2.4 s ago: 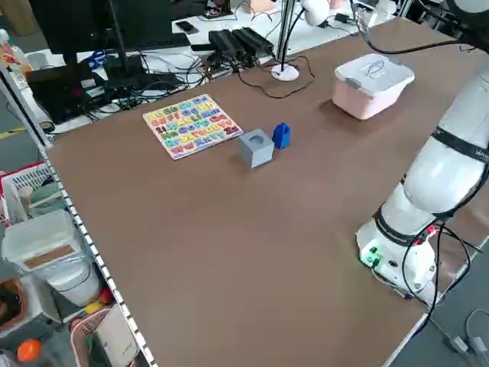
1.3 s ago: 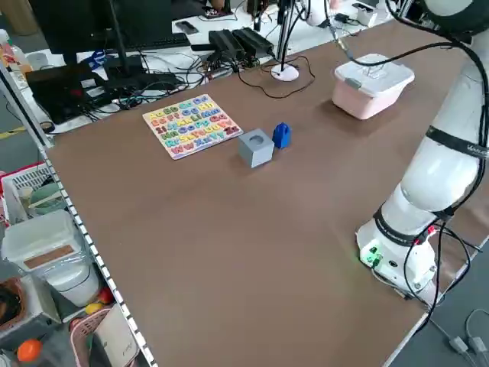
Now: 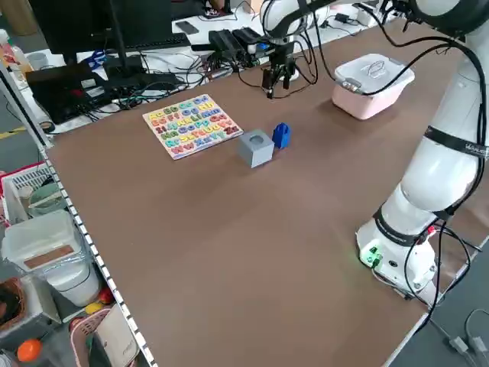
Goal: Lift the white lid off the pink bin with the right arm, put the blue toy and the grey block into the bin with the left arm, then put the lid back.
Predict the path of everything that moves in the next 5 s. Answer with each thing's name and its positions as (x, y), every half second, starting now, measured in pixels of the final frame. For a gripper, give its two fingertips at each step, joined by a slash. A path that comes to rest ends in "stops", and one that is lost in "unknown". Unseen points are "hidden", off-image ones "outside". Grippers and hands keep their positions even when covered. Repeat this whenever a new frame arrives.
white lid: (374, 74) (374, 74) (374, 74) (374, 74) (374, 74) (374, 74) (374, 74) (374, 74) (374, 74) (377, 71) (384, 56)
blue toy: (281, 135) (281, 135) (281, 135) (281, 135) (281, 135) (297, 109) (313, 83) (329, 57) (332, 58) (332, 58) (341, 57)
left gripper: (270, 97)/(287, 88) (277, 110)/(293, 100) (281, 120)/(294, 111) (279, 129)/(289, 121) (277, 137)/(283, 131) (293, 109)/(299, 104) (309, 82)/(315, 78) (325, 54)/(331, 51) (329, 56)/(334, 52) (330, 56)/(335, 52) (339, 55)/(344, 51)
right gripper: (383, 25)/(404, 31) (374, 42)/(394, 48) (368, 54)/(388, 58) (368, 57)/(387, 61) (368, 60)/(387, 64) (370, 60)/(384, 64) (372, 61)/(381, 63) (374, 61)/(378, 63) (374, 62)/(378, 63) (376, 57)/(379, 58) (384, 43)/(387, 43)

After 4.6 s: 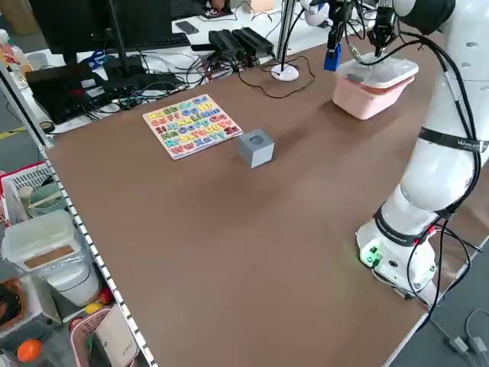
white lid: (377, 70) (386, 53) (394, 36) (400, 26) (404, 20) (407, 17) (407, 17) (407, 17) (407, 17) hidden hidden
blue toy: (332, 58) (343, 57) (354, 56) hidden hidden hidden hidden hidden hidden hidden hidden
left gripper: (330, 56)/(335, 52) (341, 54)/(346, 51) (352, 53)/(357, 49) (360, 55)/(367, 51) (366, 60)/(378, 53) (353, 71)/(368, 63) (314, 93)/(330, 84) (276, 114)/(291, 105) (253, 130)/(269, 121) (256, 138)/(271, 128) (258, 141)/(269, 134)
right gripper: (377, 56)/(380, 57) (385, 39)/(388, 40) (394, 23)/(397, 23) (400, 12)/(403, 13) (404, 7)/(407, 7) (407, 3)/(410, 4) stops

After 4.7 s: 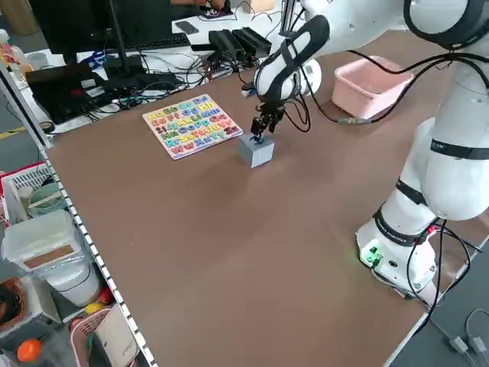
grey block: (256, 148) (257, 150) (265, 137) (285, 103) (316, 83) (354, 72) (369, 76) (369, 90) (368, 96) stops
left gripper: (257, 141)/(272, 131) (259, 142)/(268, 136) (268, 128)/(273, 125) (287, 93)/(292, 90) (319, 72)/(323, 70) (358, 60)/(363, 58) (375, 58)/(382, 54) (375, 62)/(388, 55) (351, 63)/(364, 56) (309, 63)/(322, 56) (275, 61)/(287, 56)
right gripper: (407, 3)/(410, 4) (407, 3)/(410, 4) (407, 3)/(410, 4) (407, 3)/(410, 4) (407, 3)/(410, 4) (407, 3)/(410, 4) (407, 3)/(410, 4) (407, 3)/(410, 4) (405, 5)/(408, 6) (403, 8)/(406, 8) (399, 13)/(402, 13)

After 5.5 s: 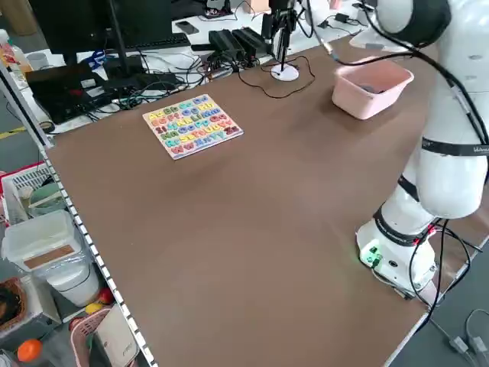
white lid: (387, 39) (381, 46) (376, 55) (377, 67) (376, 72) stops
right gripper: (387, 26)/(390, 27) (380, 34)/(383, 34) (375, 42)/(378, 43) (376, 54)/(379, 54) (376, 59)/(379, 60) (377, 62)/(380, 63) stops

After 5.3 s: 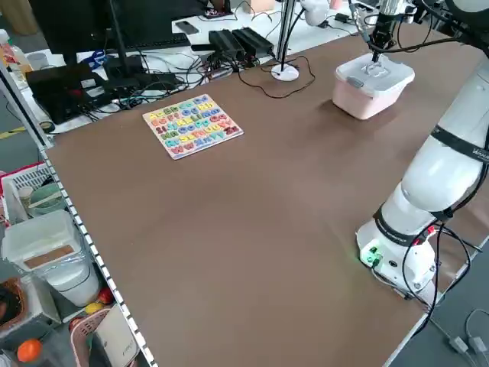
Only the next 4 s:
right gripper: (373, 61)/(376, 62) (371, 60)/(378, 62) (368, 59)/(380, 63) (371, 48)/(387, 52) (377, 31)/(396, 33) outside outside outside outside

